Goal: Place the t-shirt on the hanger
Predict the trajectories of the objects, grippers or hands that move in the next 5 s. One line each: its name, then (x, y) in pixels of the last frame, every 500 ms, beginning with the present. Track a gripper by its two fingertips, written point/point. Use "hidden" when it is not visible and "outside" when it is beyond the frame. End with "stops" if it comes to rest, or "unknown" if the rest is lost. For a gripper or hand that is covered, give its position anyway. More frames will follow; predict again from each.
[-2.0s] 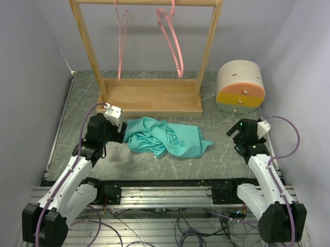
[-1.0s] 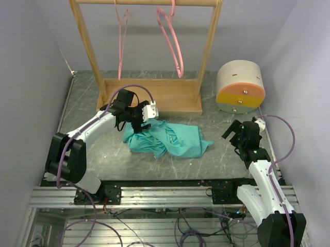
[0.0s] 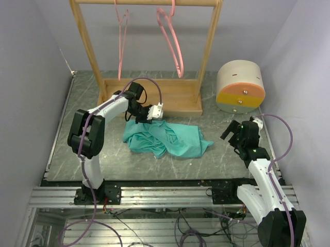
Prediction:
teal t-shirt: (165, 138) (164, 137) (163, 136) (163, 135) (164, 135) (164, 136) (164, 136) (164, 136) (164, 136) (164, 136) (161, 132)
robot's left gripper: (152, 124)/(152, 124) (148, 113)/(148, 113) (149, 111)/(149, 111) (149, 113)/(149, 113) (147, 118)/(147, 118) (146, 124)/(148, 129) (147, 119)/(149, 133) (151, 111)/(151, 126) (153, 124)/(149, 138) (154, 130)/(154, 130) (143, 108)/(143, 108)
robot's right gripper: (224, 133)/(239, 143) (214, 122)/(231, 127) (182, 131)/(198, 129) (170, 134)/(185, 132) (186, 132)/(187, 132) (200, 127)/(200, 127) (197, 132)/(198, 131) (197, 134)/(198, 133) (197, 134)/(198, 133) (197, 134)/(198, 134) (196, 128)/(196, 128)

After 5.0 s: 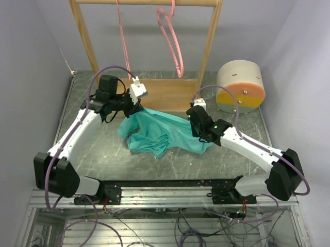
teal t-shirt: (161, 132) (155, 125) (160, 134) stops
thin pink wire hanger: (124, 36) (124, 37) (125, 37) (125, 37) (124, 37) (124, 37) (123, 37) (124, 37) (125, 36) (130, 30) (146, 42)
robot's left gripper: (143, 109)/(143, 109) (135, 91)/(135, 91) (143, 118)/(143, 118) (145, 114)/(145, 114) (144, 118)/(144, 118) (144, 119)/(144, 119) (143, 123)/(143, 123) stops
robot's right gripper: (196, 129)/(197, 129) (177, 117)/(178, 117) (188, 117)/(188, 117) (185, 108)/(197, 105) (178, 56)/(192, 55) (139, 52)/(153, 48) (128, 61)/(140, 56) (131, 59)/(137, 56) (135, 57)/(136, 57) (138, 47)/(139, 47) (159, 62)/(160, 62)

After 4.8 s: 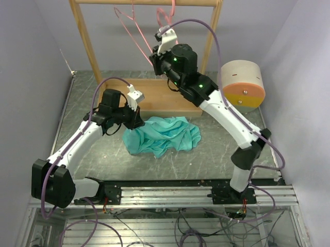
teal t-shirt: (161, 135) (161, 135) (160, 135) (158, 133) stops
thin pink wire hanger: (138, 35) (163, 57) (187, 88) (187, 113) (181, 121) (177, 122) (173, 122) (166, 121) (159, 117) stops
robot's left gripper: (145, 124)/(145, 124) (143, 119)/(143, 119) (142, 115)/(142, 115) (144, 107)/(144, 107) (144, 113)/(144, 113) (141, 109)/(141, 109) (140, 112)/(140, 112) (142, 113)/(142, 113) (147, 113)/(147, 113) (151, 110)/(151, 110) (152, 112)/(152, 113)
robot's right gripper: (150, 57)/(151, 56) (180, 77)/(181, 76) (205, 109)/(205, 108) (204, 127)/(205, 127) (199, 132)/(200, 131) (198, 128)/(198, 128) (194, 126)/(195, 125) (189, 124)/(189, 123) (186, 120)/(187, 119) stops

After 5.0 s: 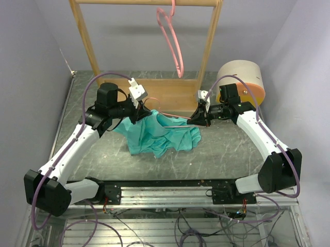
thin pink wire hanger: (158, 119) (159, 120) (159, 121) (159, 121) (159, 120) (160, 119) (160, 122) (152, 120) (142, 115) stops
robot's left gripper: (151, 112)/(152, 113) (154, 113)/(155, 114) (154, 112)/(156, 116) (153, 113)/(153, 114) (155, 115)/(157, 118) (154, 111)/(157, 116) (161, 118)/(161, 118) (151, 114)/(151, 114) (141, 111)/(141, 111) stops
robot's right gripper: (187, 122)/(187, 122) (187, 123)/(187, 122) (187, 124)/(187, 123) (187, 124)/(187, 123) (187, 124)/(187, 123) (188, 124)/(188, 123) (187, 124)/(187, 123) (189, 123)/(190, 115) (194, 112)/(198, 109) (179, 116)/(185, 117) (172, 114)/(179, 115)

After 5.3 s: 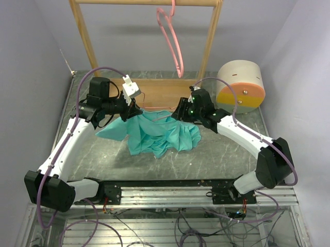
teal t-shirt: (151, 131) (151, 131) (152, 131) (155, 131) (157, 131) (157, 131) (157, 132) (155, 134) stops
thin pink wire hanger: (142, 115) (142, 115) (143, 115) (145, 119) (152, 117) (156, 118) (157, 120) (155, 124) (154, 128) (153, 128) (154, 131)
robot's left gripper: (142, 111)/(142, 111) (142, 111)/(142, 111) (142, 111)/(142, 111) (142, 115)/(142, 115) (152, 113)/(152, 114) (157, 115)/(157, 115) (157, 116)/(157, 116) (153, 120)/(153, 121) (152, 122)/(152, 122) (151, 121)/(151, 121) (150, 127)/(150, 127)
robot's right gripper: (172, 116)/(179, 117) (173, 117)/(179, 118) (181, 117)/(182, 117) (195, 108)/(195, 109) (186, 111)/(187, 111) (177, 111)/(178, 111) (170, 112)/(171, 112) (174, 114)/(175, 114) (170, 119)/(170, 119) (168, 122)/(169, 121) (165, 127)/(168, 125)

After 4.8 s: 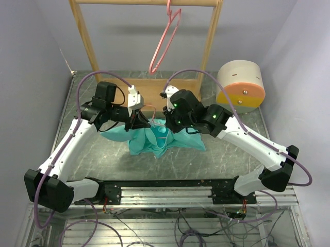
teal t-shirt: (155, 136) (156, 137) (156, 137) (156, 137) (156, 137) (154, 137) (154, 137) (154, 137) (161, 139) (164, 139) (164, 137)
thin pink wire hanger: (154, 130) (154, 133) (154, 133) (155, 134) (155, 134) (153, 133) (153, 131) (153, 130) (155, 131) (157, 130) (158, 124)
robot's left gripper: (151, 125)/(151, 125) (152, 127)/(152, 128) (152, 126)/(152, 126) (152, 129)/(152, 129) (152, 129)/(152, 129) (152, 126)/(152, 126) (152, 125)/(152, 125) (152, 123)/(152, 123) (145, 123)/(145, 126) (139, 116)/(141, 128) (133, 106)/(136, 120)
robot's right gripper: (166, 125)/(167, 125) (170, 123)/(177, 118) (186, 140)/(191, 135) (188, 141)/(192, 134) (183, 139)/(186, 132) (177, 140)/(177, 139) (174, 138)/(174, 137) (170, 135)/(170, 134) (172, 132)/(172, 131) (176, 129)/(176, 128) (178, 126)/(178, 125)

